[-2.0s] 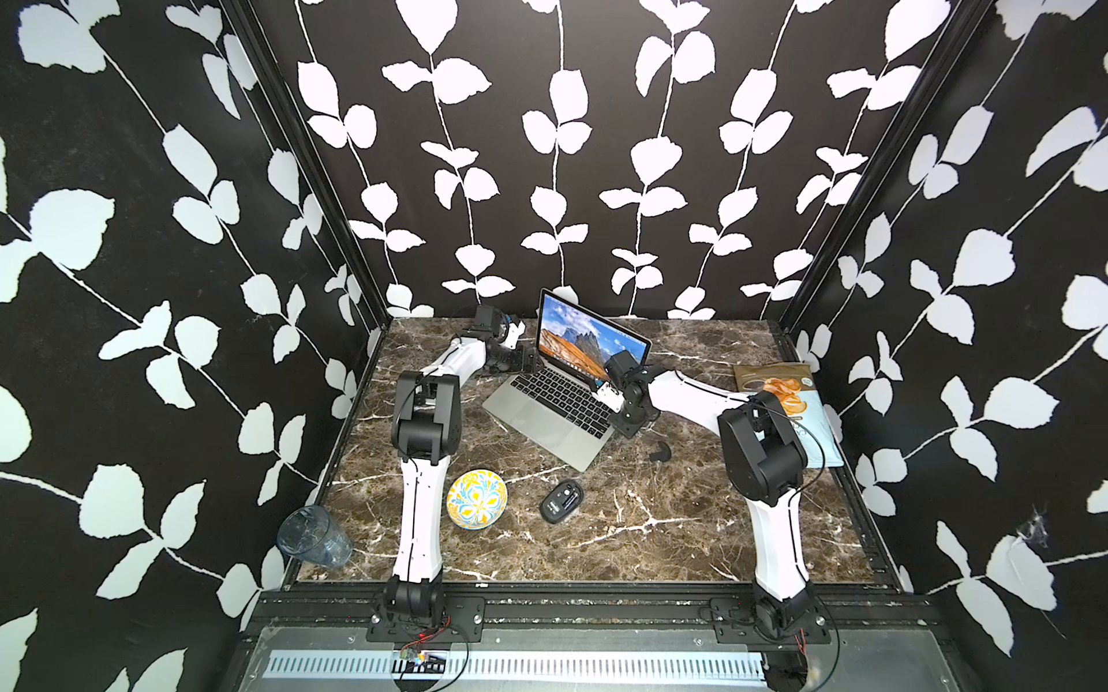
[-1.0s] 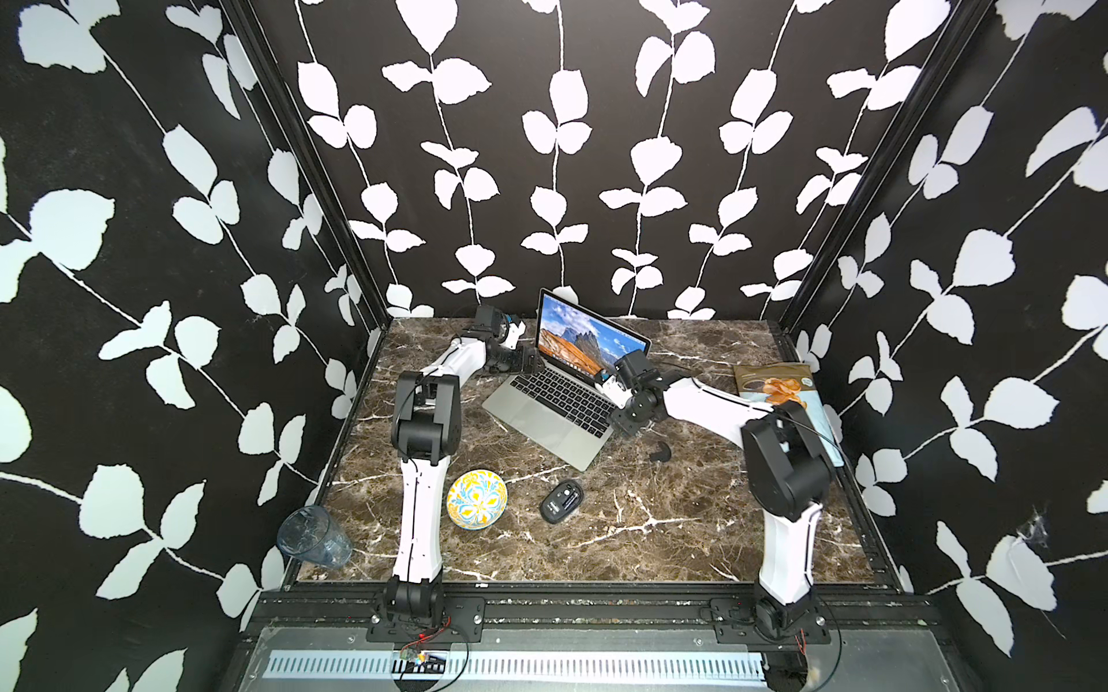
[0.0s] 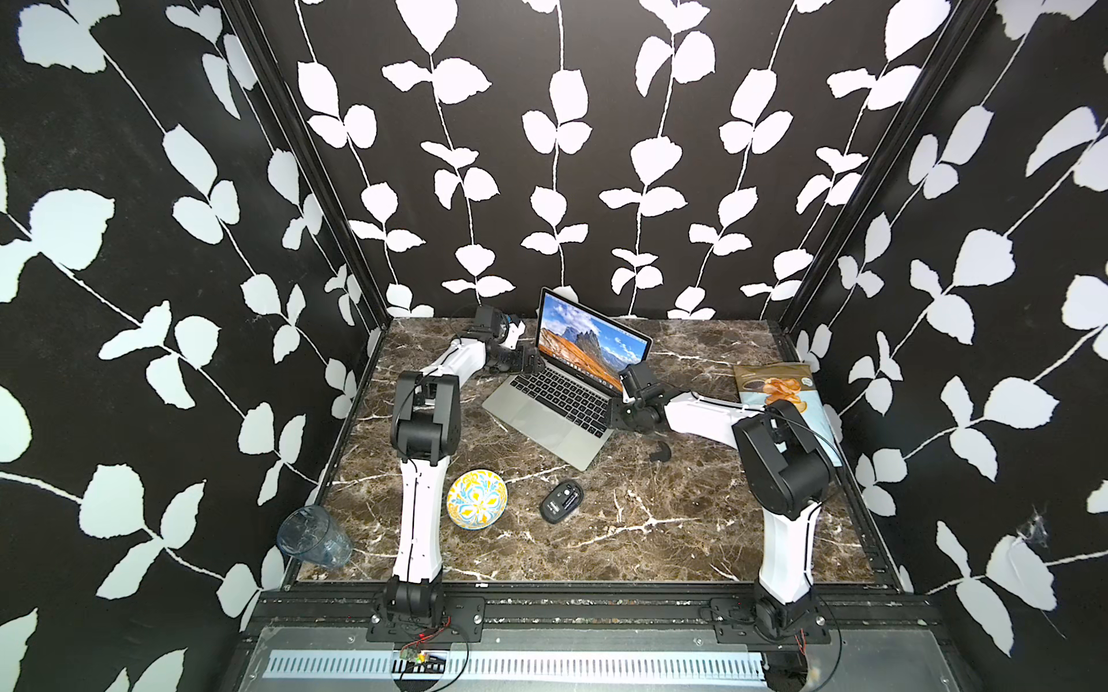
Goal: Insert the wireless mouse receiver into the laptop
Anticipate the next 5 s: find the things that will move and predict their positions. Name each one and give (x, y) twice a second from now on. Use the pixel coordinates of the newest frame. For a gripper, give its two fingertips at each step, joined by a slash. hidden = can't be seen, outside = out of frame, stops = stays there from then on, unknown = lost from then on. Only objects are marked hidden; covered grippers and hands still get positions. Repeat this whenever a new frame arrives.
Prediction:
silver laptop: (568, 382) (576, 379) (589, 379) stops
black mouse battery cover: (660, 453) (660, 453) (660, 453) (660, 453) (663, 455) (664, 460) (660, 470) (654, 479) (655, 478) (656, 465) (650, 434)
left gripper: (533, 358)/(530, 370) (530, 370)/(526, 384) (535, 381)/(533, 394) (556, 406)/(552, 420) (579, 422)/(572, 434) (597, 432)/(590, 444) (636, 458)/(630, 468) (653, 477)/(649, 484) (655, 476)/(651, 484) (658, 459)/(654, 471) (644, 421)/(642, 431)
right gripper: (611, 407)/(613, 426) (627, 389)/(625, 407) (653, 394)/(651, 412) (657, 420)/(658, 435) (658, 443)/(663, 454) (658, 452)/(664, 462) (655, 460)/(660, 473) (653, 467)/(656, 481) (656, 463)/(659, 478) (664, 445)/(667, 463) (652, 428)/(653, 440)

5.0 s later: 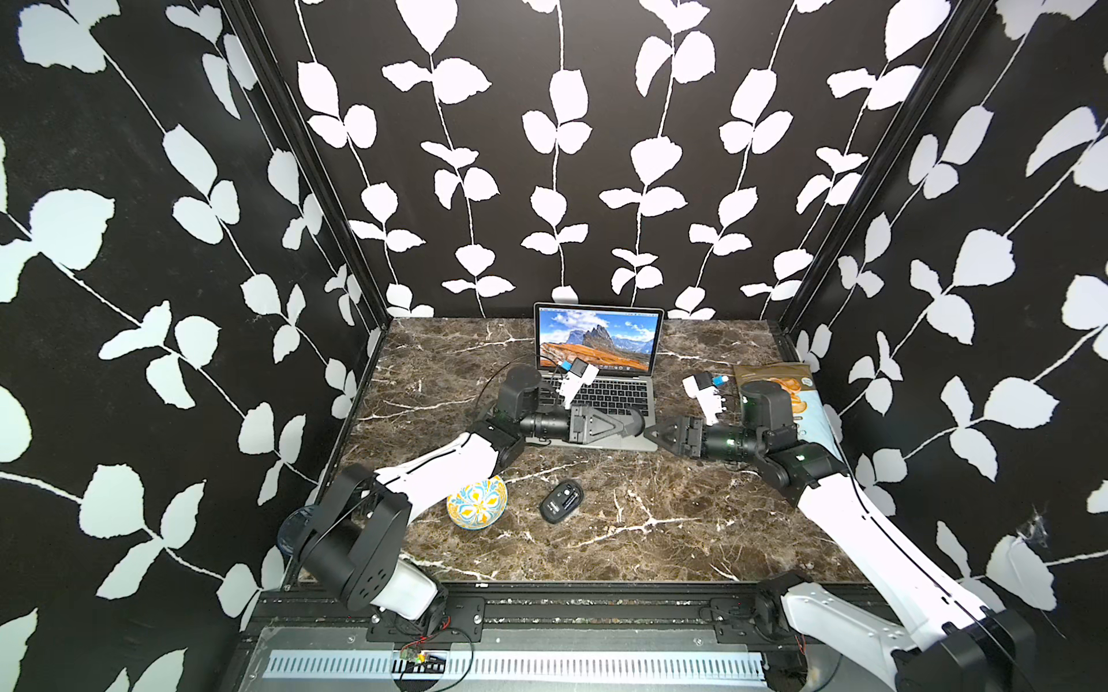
black wireless mouse: (561, 502) (561, 502) (561, 502) (561, 502) (563, 502) (575, 503) (604, 509) stops
black mouse battery cover: (651, 434) (641, 429) (634, 441) (635, 445) (637, 448) (644, 471) (634, 498) (634, 495) hidden hidden hidden
left gripper: (644, 420)/(642, 431) (646, 429)/(644, 438) (609, 446)/(602, 457) (588, 488)/(574, 505) (578, 509)/(559, 529) (585, 510)/(564, 531) (615, 510)/(590, 531) stops
right gripper: (653, 429)/(654, 441) (635, 420)/(639, 431) (634, 427)/(637, 439) (636, 431)/(638, 443) (639, 434)/(641, 446) (642, 457)/(644, 469) (632, 484)/(635, 497) stops

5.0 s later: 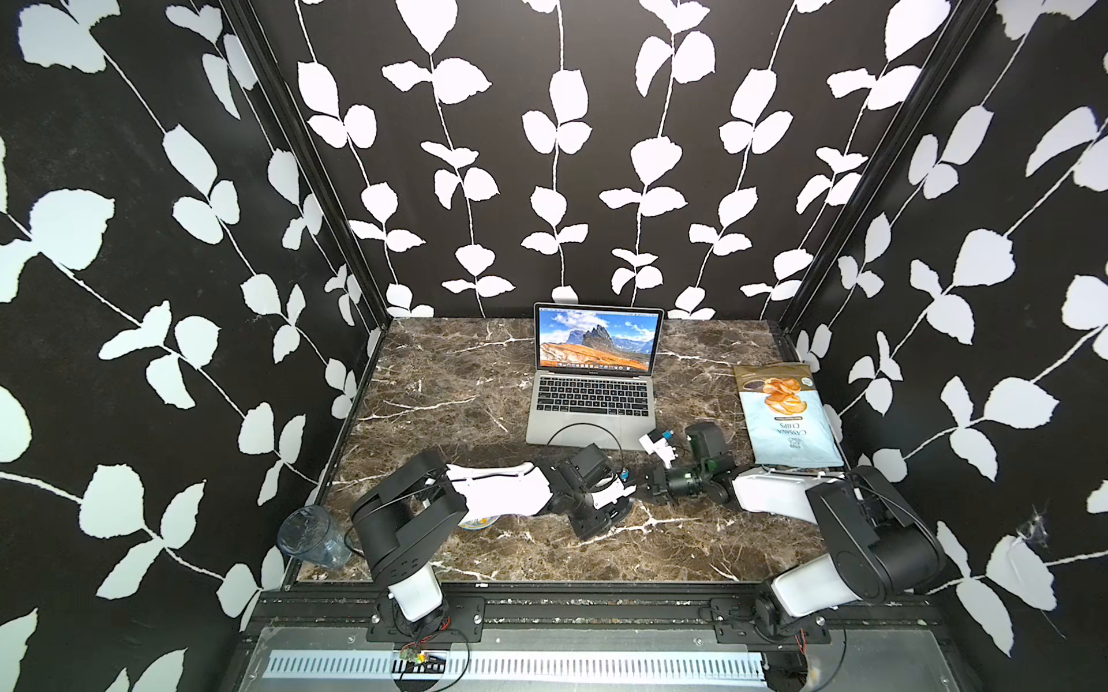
black wireless mouse: (613, 509) (613, 509) (613, 509) (613, 509) (613, 509) (613, 509) (613, 509) (613, 509) (613, 509) (599, 482) (614, 463)
left gripper: (621, 510)/(596, 531) (621, 510)/(596, 531) (621, 510)/(596, 531) (621, 510)/(596, 531) (623, 510)/(597, 531) (623, 510)/(597, 531) (623, 510)/(597, 531) (623, 510)/(597, 531) (623, 510)/(597, 531) (612, 483)/(589, 505) (631, 460)/(616, 479)
right gripper: (628, 486)/(632, 497) (627, 490)/(630, 501) (628, 486)/(632, 497) (634, 486)/(637, 497) (637, 483)/(640, 493) (632, 486)/(636, 496) (627, 489)/(630, 500) (630, 490)/(633, 500) (630, 490)/(634, 500) (640, 457)/(644, 470) (624, 434)/(631, 453)

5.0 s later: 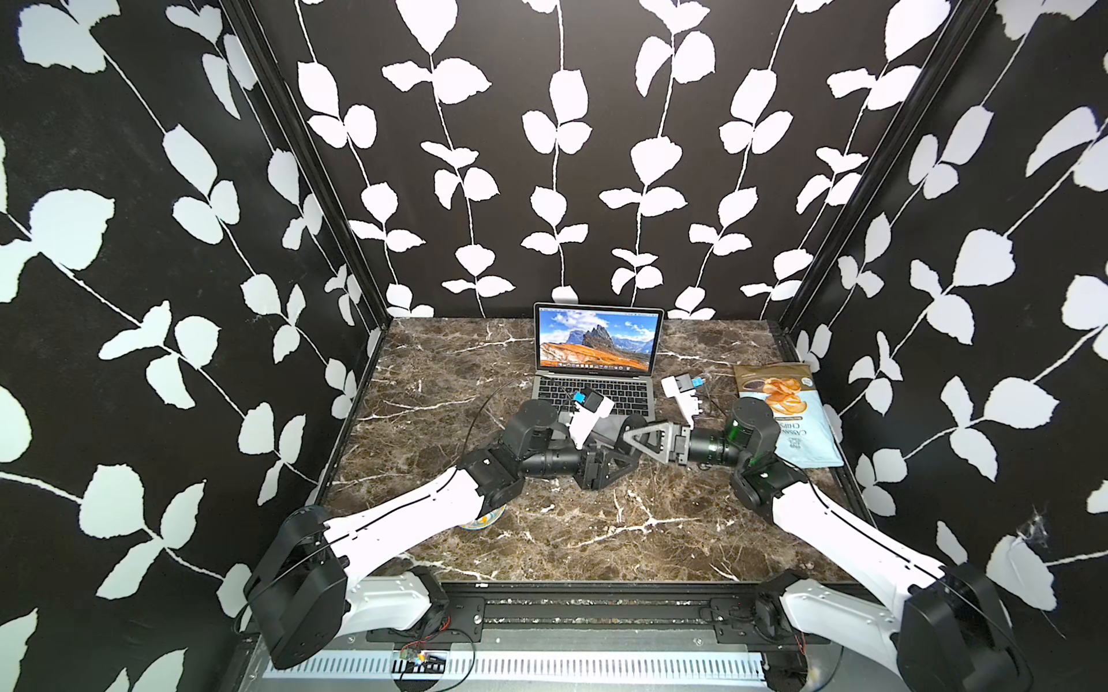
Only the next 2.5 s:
left gripper: (632, 458)/(618, 477) (632, 467)/(616, 484) (532, 420)/(528, 448) (498, 411)/(496, 432) (474, 421)/(464, 434) (473, 424)/(464, 438)
right gripper: (623, 432)/(630, 452) (616, 439)/(627, 458) (594, 476)/(616, 491) (611, 471)/(633, 491) (708, 428)/(711, 451) (706, 445)/(710, 464)

